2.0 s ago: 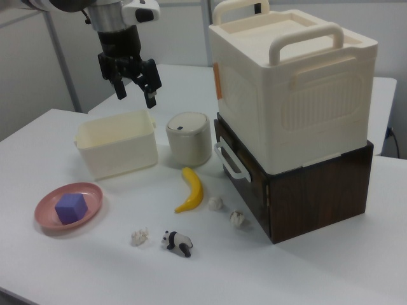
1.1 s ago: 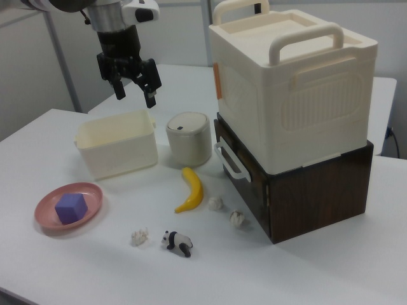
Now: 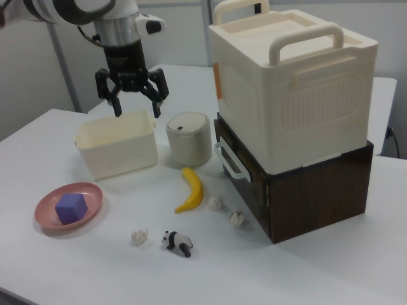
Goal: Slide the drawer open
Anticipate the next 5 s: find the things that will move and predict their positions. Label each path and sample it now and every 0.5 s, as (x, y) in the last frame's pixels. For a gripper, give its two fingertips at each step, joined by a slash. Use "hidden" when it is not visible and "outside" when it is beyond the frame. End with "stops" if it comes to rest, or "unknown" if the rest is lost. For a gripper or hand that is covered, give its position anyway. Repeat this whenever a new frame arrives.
gripper: (157, 116)/(121, 115) (169, 122)/(132, 124) (192, 127)/(157, 133) (203, 132)/(168, 143) (210, 142)/(177, 155) (218, 145)/(187, 159) (231, 149)/(201, 166) (227, 153)/(198, 170) (225, 158)/(196, 174) (222, 158)/(193, 173) (217, 159)/(188, 174)

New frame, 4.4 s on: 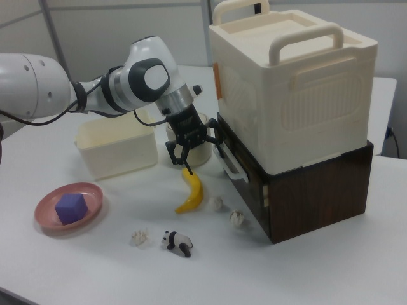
wooden drawer with white handle: (239, 164) (237, 165) (235, 167) (232, 168) (228, 170) (224, 171) stops
gripper: (222, 158)/(193, 173) (218, 159)/(189, 174) (212, 161)/(183, 175) (203, 163)/(173, 176) (194, 166)/(163, 178) (184, 167)/(153, 178) (175, 163)/(143, 173) (176, 137)/(142, 141) (160, 120)/(134, 115) (144, 109)/(119, 102) (151, 110)/(127, 101)

